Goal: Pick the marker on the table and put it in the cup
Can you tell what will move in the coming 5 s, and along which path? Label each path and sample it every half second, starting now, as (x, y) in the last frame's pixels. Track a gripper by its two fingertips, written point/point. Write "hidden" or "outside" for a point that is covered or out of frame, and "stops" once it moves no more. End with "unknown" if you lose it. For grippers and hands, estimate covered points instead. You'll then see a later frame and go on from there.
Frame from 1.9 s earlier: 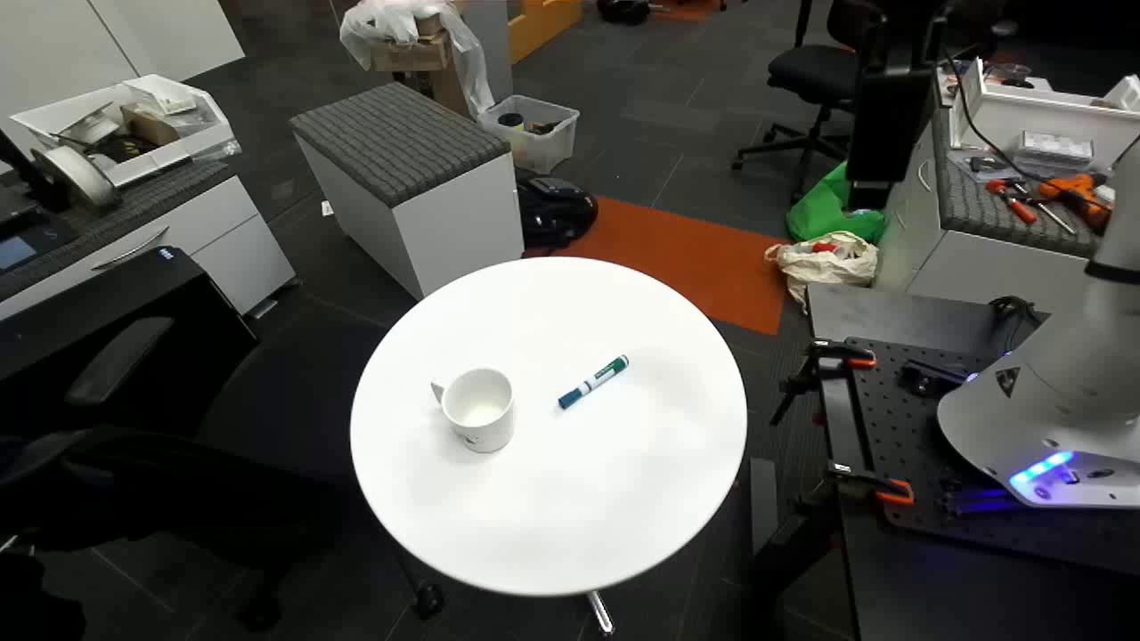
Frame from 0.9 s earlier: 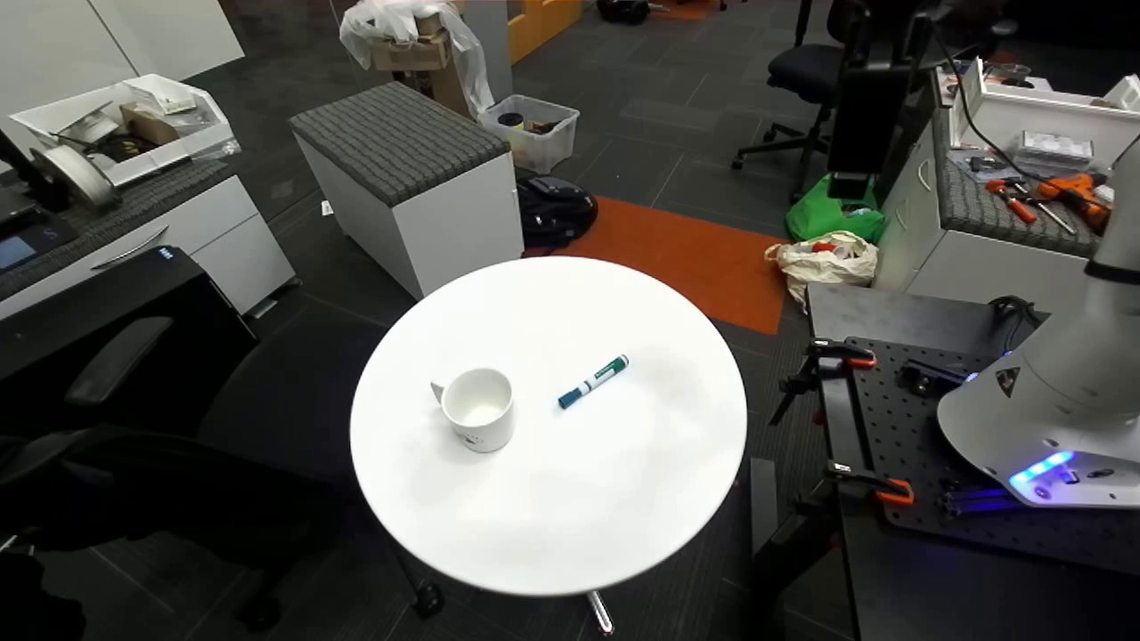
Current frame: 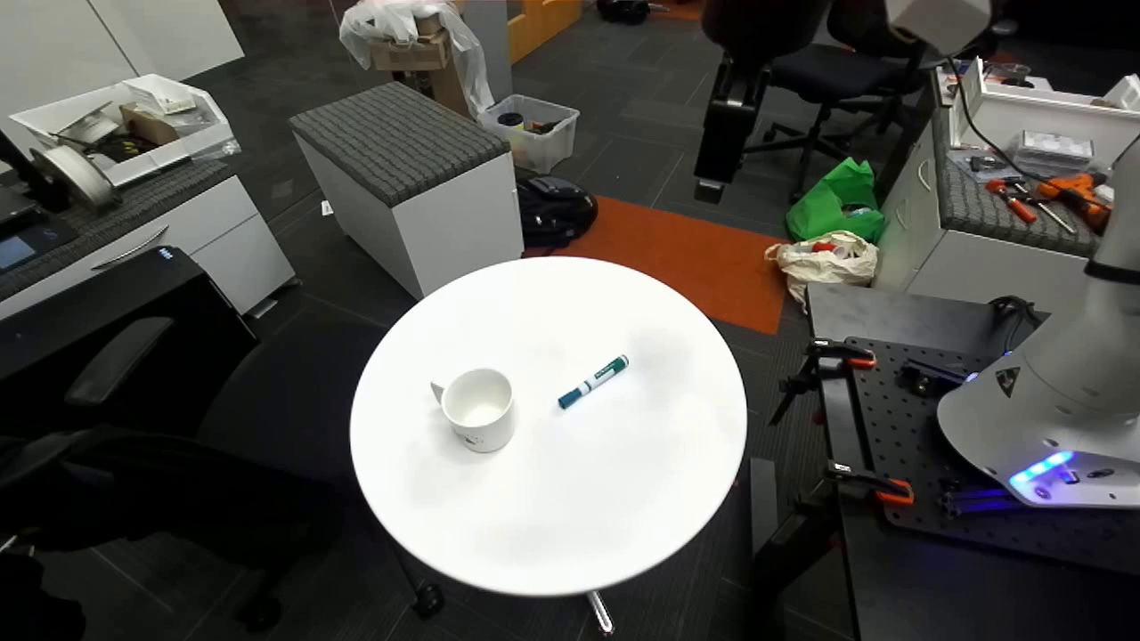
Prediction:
gripper: (722, 129)/(704, 196) (694, 158)/(694, 219) (675, 192)/(686, 247) (661, 239)/(673, 291) (654, 278)/(670, 328) (651, 292)/(665, 338) (650, 293)/(662, 339) (636, 289)/(652, 332) (624, 310)/(650, 346) (607, 326)/(637, 362) (596, 338)/(626, 373)

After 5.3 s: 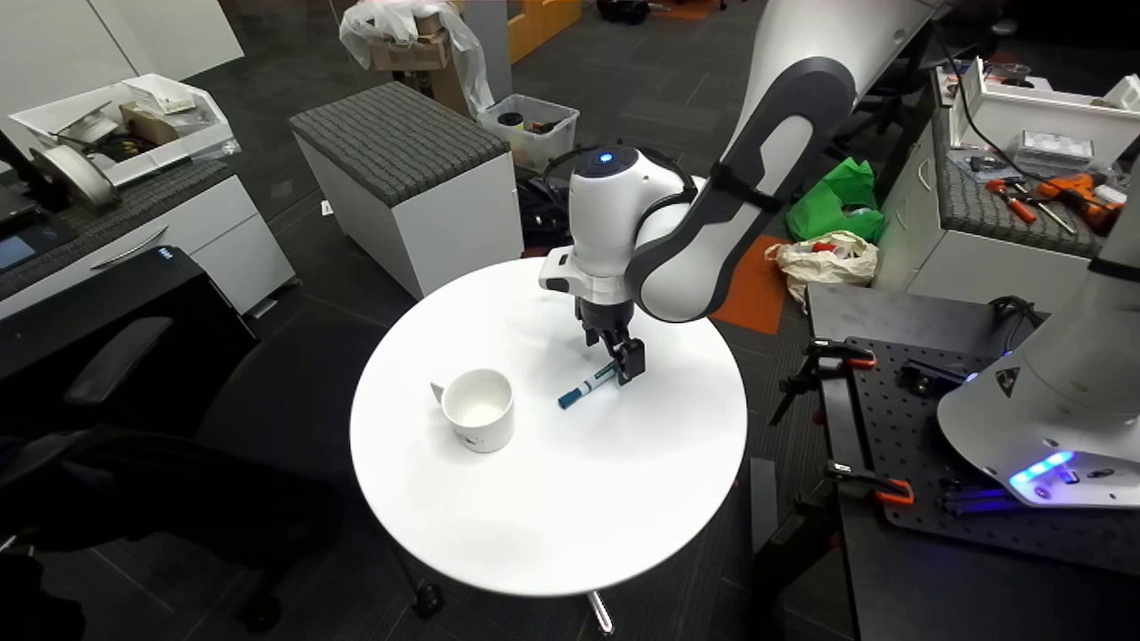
green and white marker: (593, 381) (593, 381) (587, 375) (578, 370) (558, 344) (538, 318) (518, 301) (507, 297) (513, 296) (527, 305) (544, 339)
gripper: (593, 343)/(624, 378) (593, 353)/(619, 383) (595, 362)/(603, 372) (592, 362)/(598, 370) (574, 340)/(579, 349) (556, 305)/(560, 315) (531, 297)/(535, 309) (517, 284)/(521, 296) (527, 285)/(533, 297) (540, 288)/(548, 300) (559, 317)/(569, 327)

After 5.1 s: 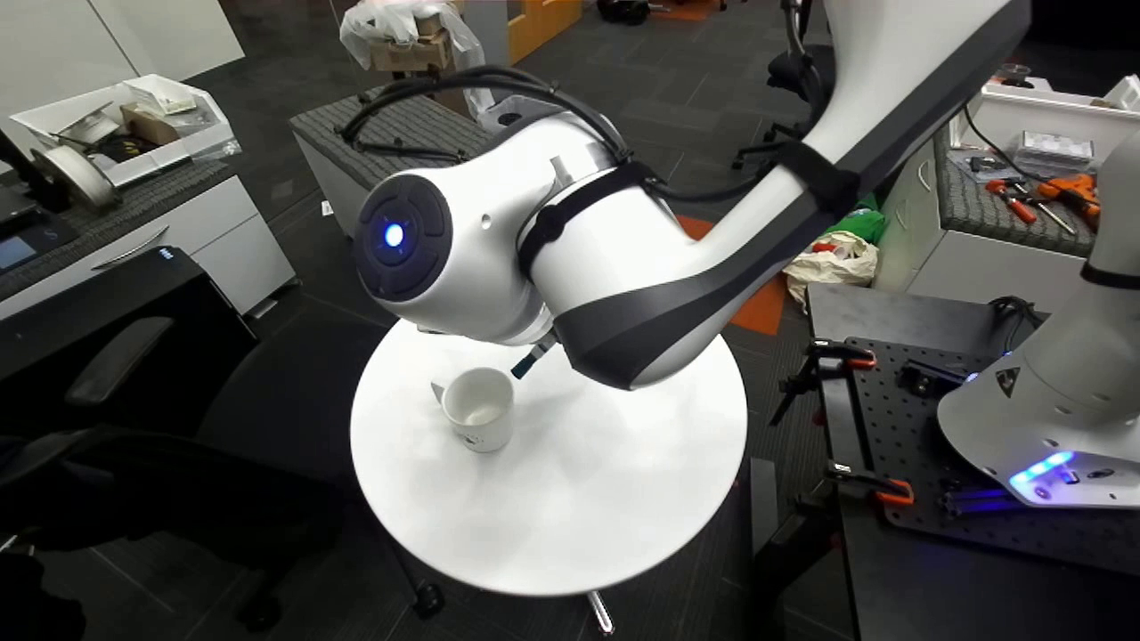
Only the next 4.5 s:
green and white marker: (547, 344) (563, 365) hidden hidden hidden hidden hidden hidden hidden (486, 390)
gripper: (561, 320)/(571, 331) (569, 343)/(580, 351) (557, 333)/(569, 341) (526, 310)/(538, 317) (514, 320)/(526, 327) (502, 331)/(514, 337) (481, 343)/(505, 356) (450, 339)/(504, 370) (440, 299)/(487, 347) (454, 242)/(481, 303)

